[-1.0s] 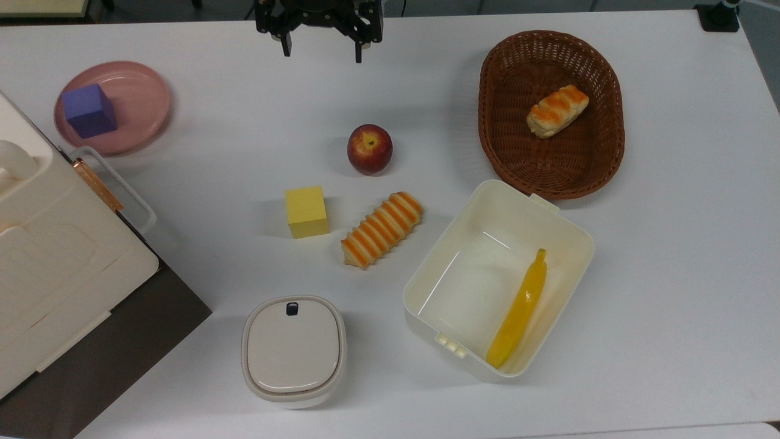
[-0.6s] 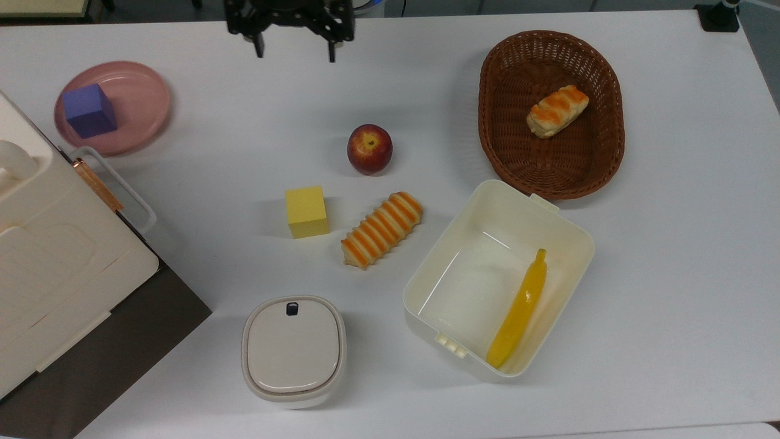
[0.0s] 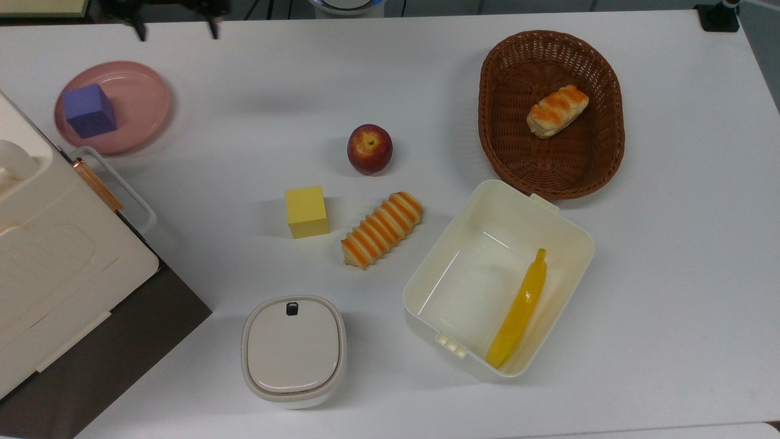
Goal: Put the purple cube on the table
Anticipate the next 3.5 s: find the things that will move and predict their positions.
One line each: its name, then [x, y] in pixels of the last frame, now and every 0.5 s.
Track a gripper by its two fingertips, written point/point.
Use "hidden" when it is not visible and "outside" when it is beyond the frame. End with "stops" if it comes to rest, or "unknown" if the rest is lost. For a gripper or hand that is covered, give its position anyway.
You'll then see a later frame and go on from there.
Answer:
purple cube: [89, 111] [89, 111] [89, 111] [90, 112] [86, 103] [109, 103] [198, 142] [271, 177]
gripper: [142, 37]/[209, 36] [48, 49]/[110, 46] [41, 89]/[95, 85] [65, 109]/[116, 102] [66, 111]/[100, 107] [82, 93]/[119, 91] [177, 132]/[216, 134] [243, 138]/[303, 142]

